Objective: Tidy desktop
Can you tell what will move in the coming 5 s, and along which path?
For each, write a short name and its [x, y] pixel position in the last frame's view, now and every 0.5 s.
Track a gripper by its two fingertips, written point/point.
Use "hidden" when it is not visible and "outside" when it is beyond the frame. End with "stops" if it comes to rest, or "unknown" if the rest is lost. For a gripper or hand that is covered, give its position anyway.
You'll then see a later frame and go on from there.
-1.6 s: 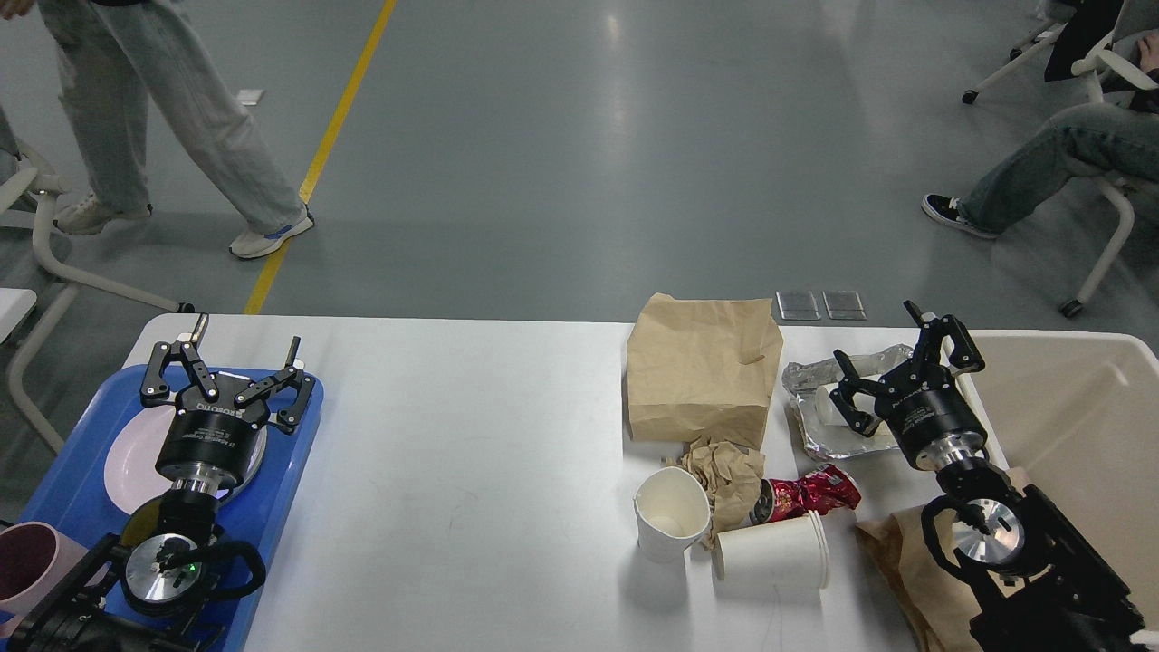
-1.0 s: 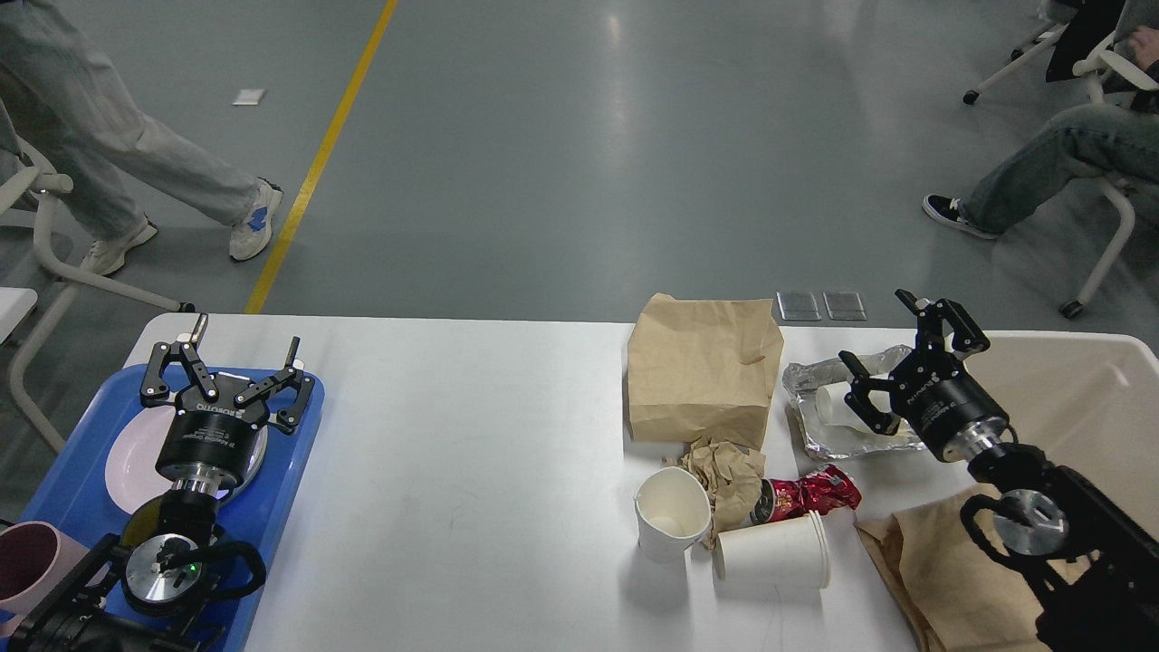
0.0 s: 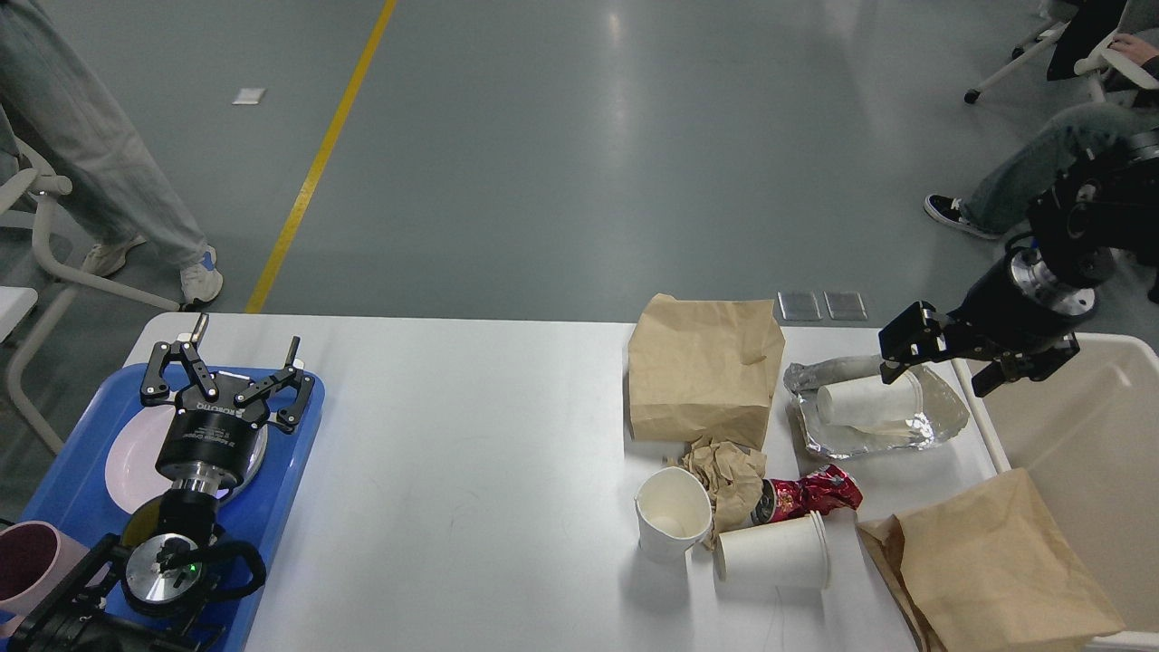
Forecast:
flat brown paper bag: [987, 569] [987, 569] [987, 569] [987, 569] [987, 569] [980, 571] [963, 578] [958, 587] [954, 585] [1017, 555] [1061, 471]
robot's right gripper: [879, 381]/[963, 390] [933, 434]/[1032, 426] [1001, 447]/[1107, 445] [1038, 530]/[1121, 528] [989, 543]/[1065, 548] [966, 564]/[1037, 563] [969, 570]/[989, 569] [981, 598]/[981, 598] [982, 592]/[982, 592] [1047, 552]/[1047, 552] [1124, 458]/[1124, 458]

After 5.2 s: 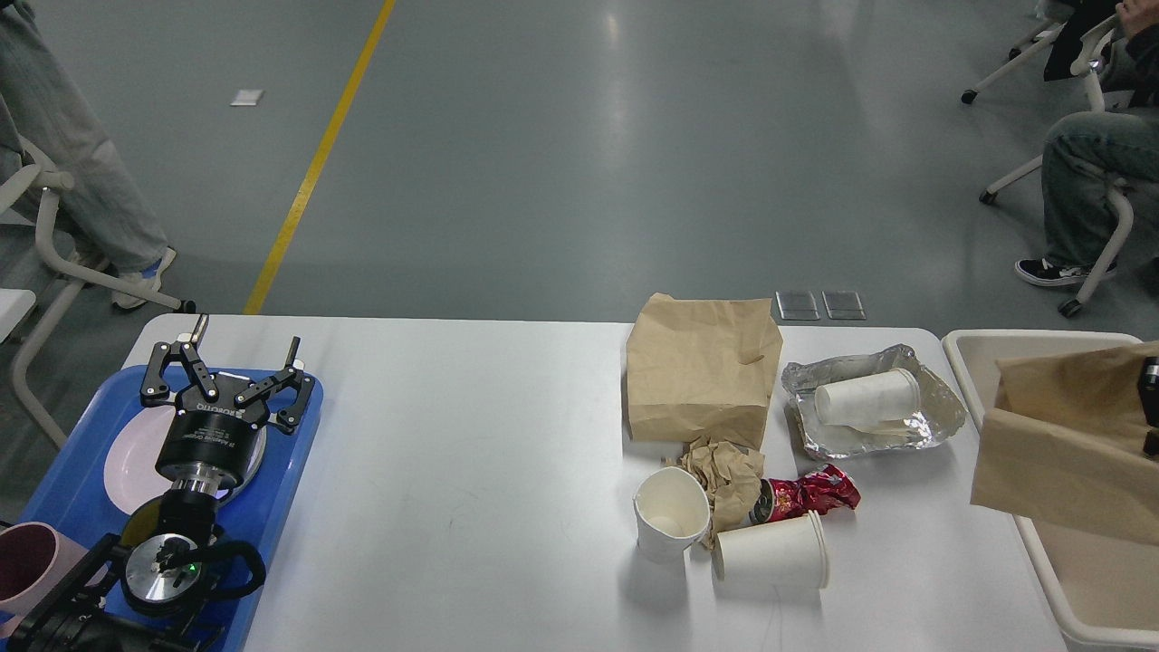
flat brown paper bag: [1076, 444] [1126, 449] [1120, 509] [1097, 551] [1093, 552] [1087, 568] [1081, 583] stops
robot's right gripper: [1140, 442]/[1140, 442] outside outside [1141, 558]/[1141, 558] [1094, 531]/outside [1104, 518]/outside [1099, 501]/outside [994, 452]/[1101, 458] [849, 381]/[959, 369] [825, 406]/[928, 380] [684, 463]/[768, 440]

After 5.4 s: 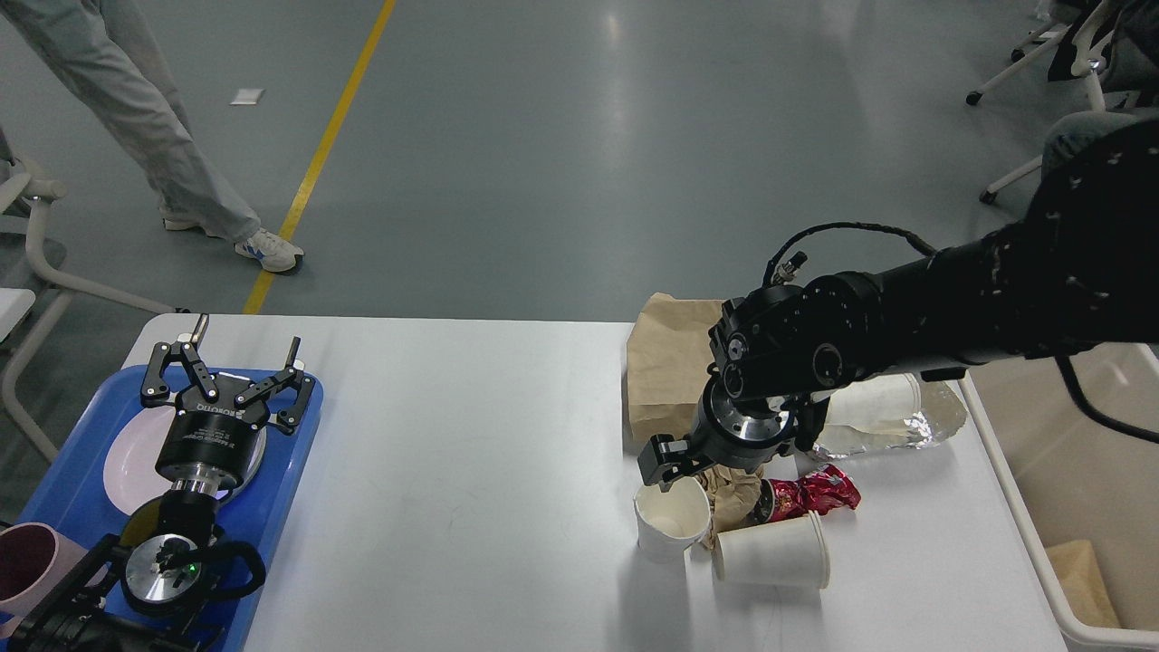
white paper cup: [672, 513] [672, 513] [667, 514] [666, 515] [725, 461] [858, 413] [1030, 409] [1134, 486] [1128, 549] [1102, 576] hidden
robot's right gripper: [659, 483]/[733, 467] [670, 518]/[714, 510] [682, 517]/[682, 517] [682, 519]/[682, 519] [747, 462]/[747, 462] [892, 412]/[892, 412] [1091, 426]/[1091, 426] outside outside [1115, 542]/outside [1114, 544]/outside

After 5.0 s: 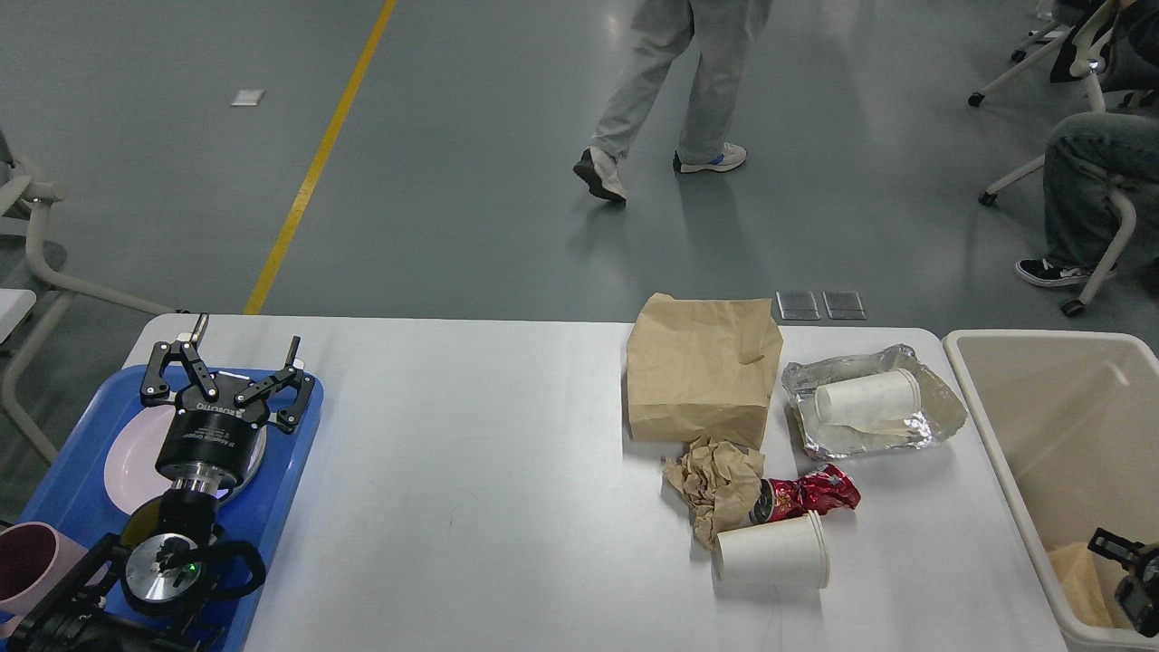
crumpled brown paper: [717, 485] [717, 485] [717, 485] [717, 485] [717, 485] [717, 485] [717, 485] [717, 485] [718, 495] [719, 507] [719, 513]
white paper cup: [771, 552] [771, 552] [771, 552] [771, 552] [771, 552] [771, 552] [771, 552] [771, 552] [777, 563] [783, 575] [786, 581]
robot's right gripper: [1114, 544]/outside [1087, 496]/outside [973, 425]/[1076, 433] [875, 396]/[977, 382] [798, 329]/[884, 327] [762, 312]/[833, 314] [730, 342]/[796, 349] [707, 376]/[769, 381] [729, 400]/[731, 400] [729, 423]/[729, 423] [721, 393]/[721, 393]

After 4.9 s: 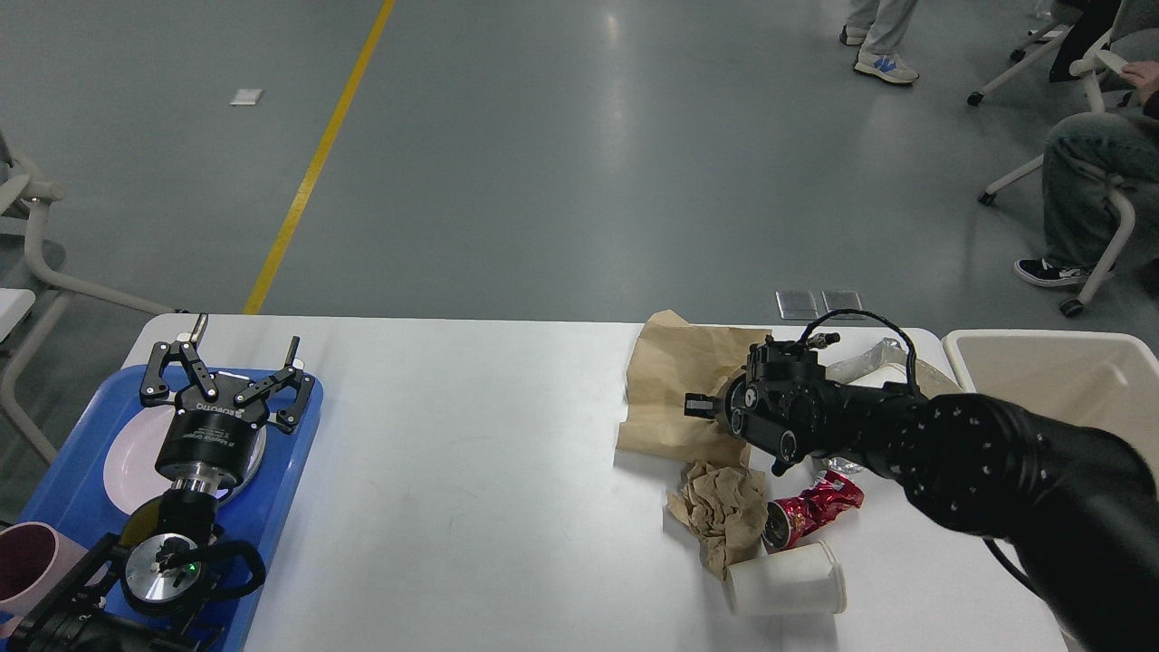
brown paper bag: [694, 391] [757, 332] [857, 311] [1013, 323] [1122, 419] [1111, 508] [1097, 538] [1093, 540] [1087, 546] stops
robot's right gripper: [719, 408]/[719, 408] [751, 344]/[751, 344] [910, 316]/[910, 316] [1036, 320]/[1036, 320] outside outside [1128, 578]/[1128, 578] [1089, 554]/outside [1094, 539]/outside [1097, 481]/outside [1025, 377]/[1137, 381]

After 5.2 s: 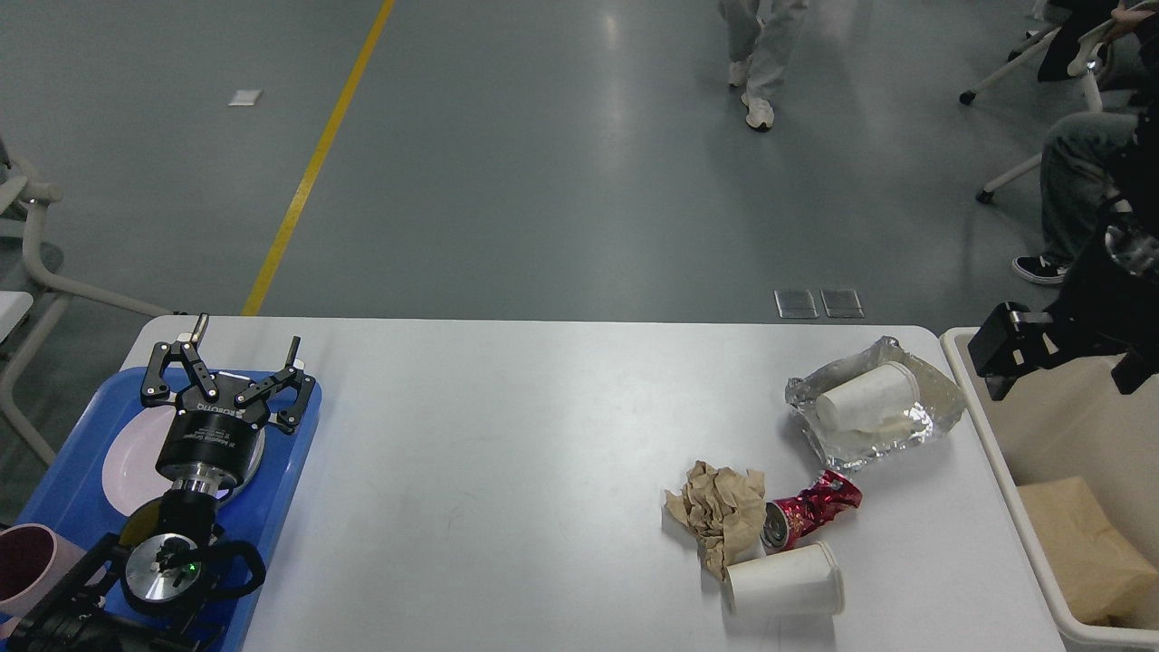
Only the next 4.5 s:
aluminium foil tray: [876, 404] [876, 404] [876, 404] [876, 404] [875, 404] [877, 404] [890, 382] [904, 361] [1004, 336] [1131, 401]
white paper cup: [869, 398] [869, 398] [869, 398] [869, 398] [869, 398] [871, 398] [880, 377] [888, 355] [987, 320] hidden
crushed red can: [813, 511] [813, 511] [813, 511] [813, 511] [813, 511] [813, 511] [813, 524] [813, 537] stops
robot's right gripper: [984, 390]/[1100, 382] [912, 337]/[1020, 335] [860, 383]/[932, 423] [868, 415]/[924, 463] [883, 428]/[911, 454] [885, 454]/[885, 454] [894, 448]/[894, 448] [919, 409]/[919, 409] [1026, 377]/[1026, 377] outside

